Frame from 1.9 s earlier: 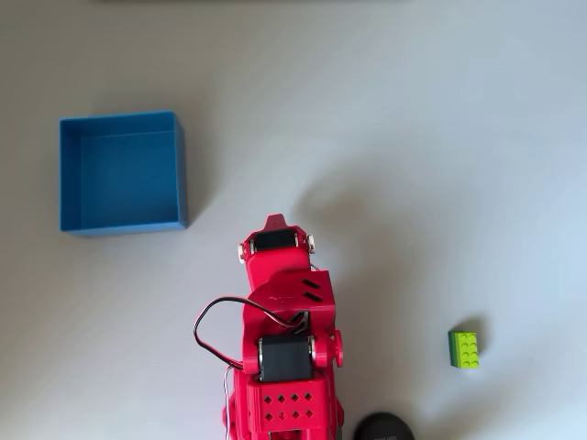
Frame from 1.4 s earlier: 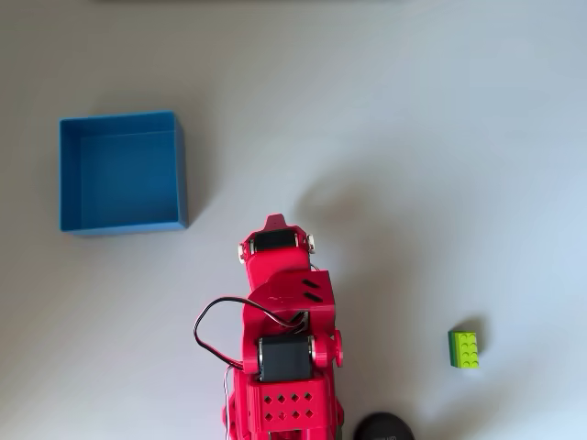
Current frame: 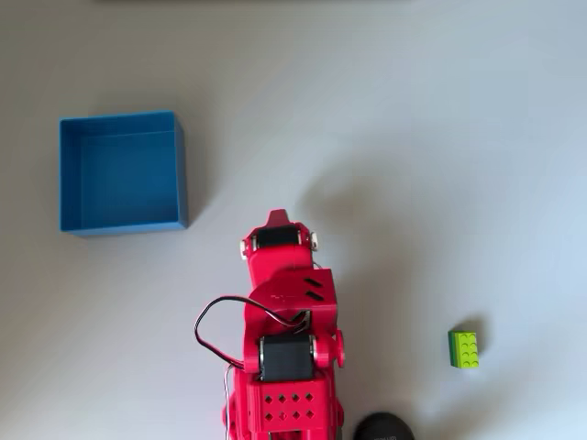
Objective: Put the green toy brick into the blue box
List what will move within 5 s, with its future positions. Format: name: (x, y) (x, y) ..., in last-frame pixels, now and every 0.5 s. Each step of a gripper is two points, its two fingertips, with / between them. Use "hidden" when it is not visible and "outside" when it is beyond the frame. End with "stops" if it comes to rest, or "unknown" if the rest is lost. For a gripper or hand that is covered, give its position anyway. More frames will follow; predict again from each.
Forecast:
green toy brick: (463, 349) (463, 349) (463, 349) (463, 349) hidden (463, 349) (463, 349) hidden hidden (445, 352) hidden
red robot gripper: (277, 210)/(278, 218) (332, 222)/(328, 234) (386, 233)/(377, 250) (435, 249)/(413, 276) (474, 295)/(437, 319) (504, 341)/(460, 358) (515, 344)/(459, 364) (485, 335)/(446, 356) (479, 339)/(446, 355) (467, 344)/(438, 357) (457, 311)/(432, 325)

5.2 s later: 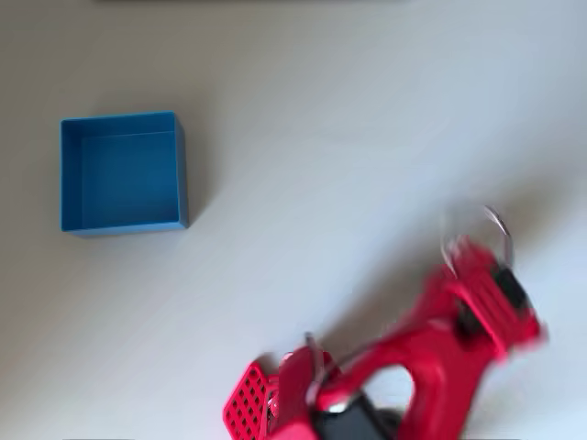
red robot gripper: (455, 286)/(431, 303) (359, 153)/(352, 180) (279, 159)/(281, 184) (200, 165)/(210, 188) (120, 171)/(138, 192) (110, 158)/(143, 195) (133, 138)/(161, 181) (237, 121)/(252, 164) (269, 188)/(274, 215) (275, 225)/(276, 231) (275, 226)/(276, 232)

